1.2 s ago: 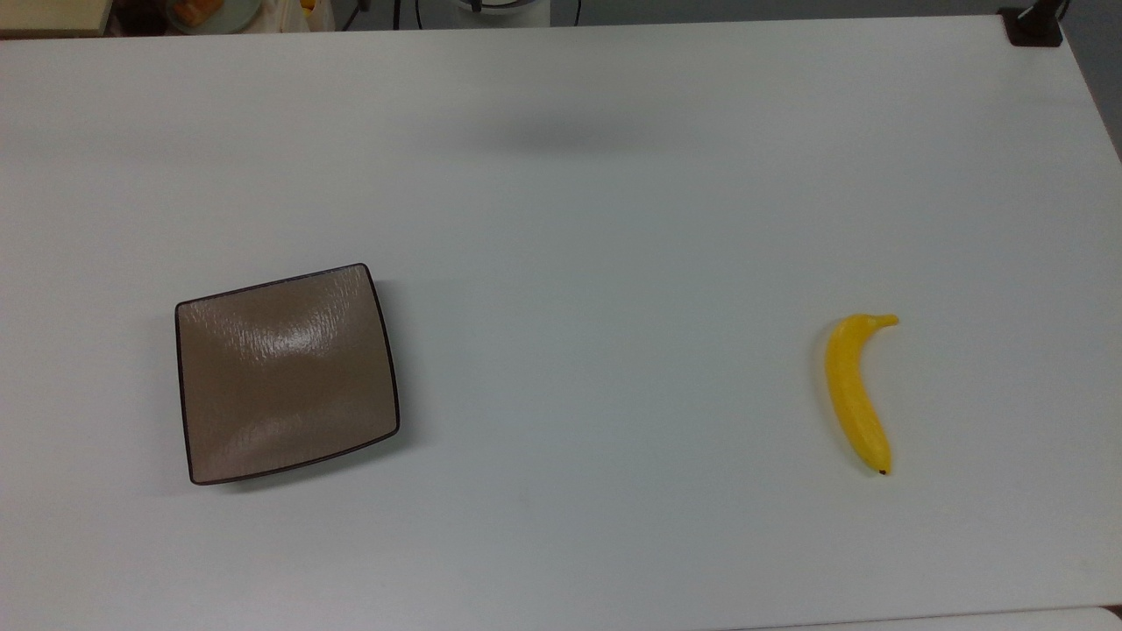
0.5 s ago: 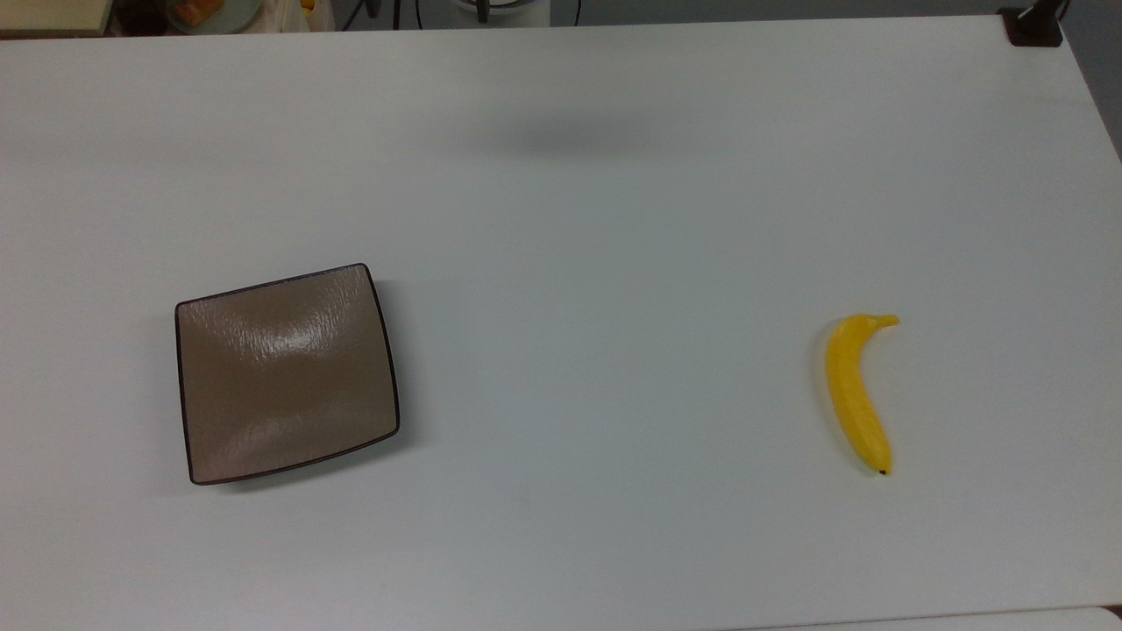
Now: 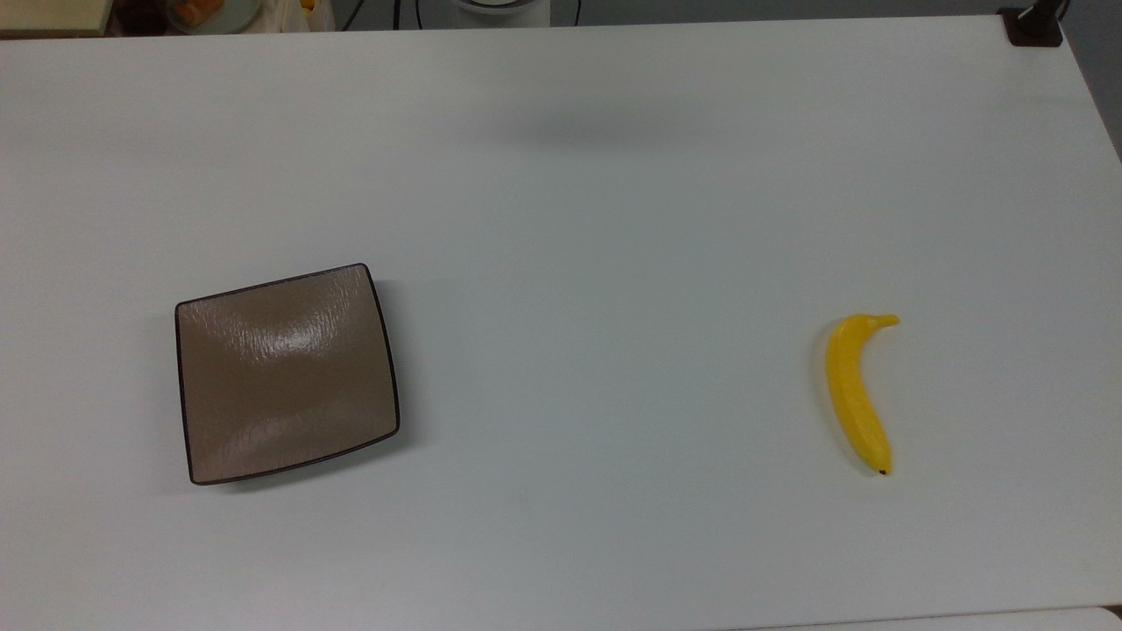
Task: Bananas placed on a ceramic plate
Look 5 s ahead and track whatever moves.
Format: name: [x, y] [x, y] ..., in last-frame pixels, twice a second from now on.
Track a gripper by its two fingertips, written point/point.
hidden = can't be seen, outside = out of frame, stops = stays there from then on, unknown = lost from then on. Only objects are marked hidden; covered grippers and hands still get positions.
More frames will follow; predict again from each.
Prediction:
yellow banana: [854, 389] [854, 389] [854, 389] [854, 389] [854, 389] [854, 389] [852, 389] [850, 389] [865, 381] [856, 297] [753, 175]
gripper: outside [556, 26]/[663, 32] [723, 184]/[819, 199] [754, 285]/[843, 300] [782, 339]/[870, 348] [792, 353]/[873, 362] [795, 368]/[871, 377] [819, 373]/[857, 377] [825, 375]/[855, 378] [842, 288]/[880, 291] [684, 121]/[725, 116]

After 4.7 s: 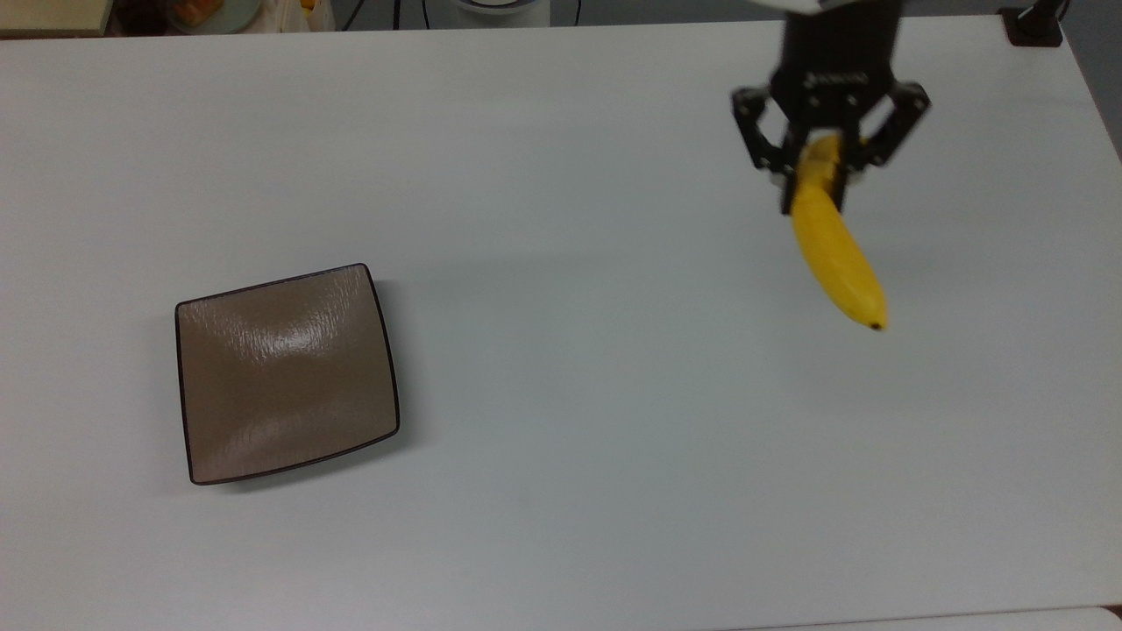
yellow banana: [829, 223] [679, 130] [489, 121] [300, 254] [256, 345] [267, 374] [272, 378] [273, 377] [282, 377] stops
gripper: [790, 211]/[831, 211] [599, 83]/[639, 74] [450, 107]/[489, 97] [240, 252]/[277, 245] [222, 341]/[257, 336] [237, 366]/[269, 362] [242, 371]/[274, 366] [236, 371]/[279, 365] [196, 365]/[287, 352] [169, 197]/[272, 188] outside

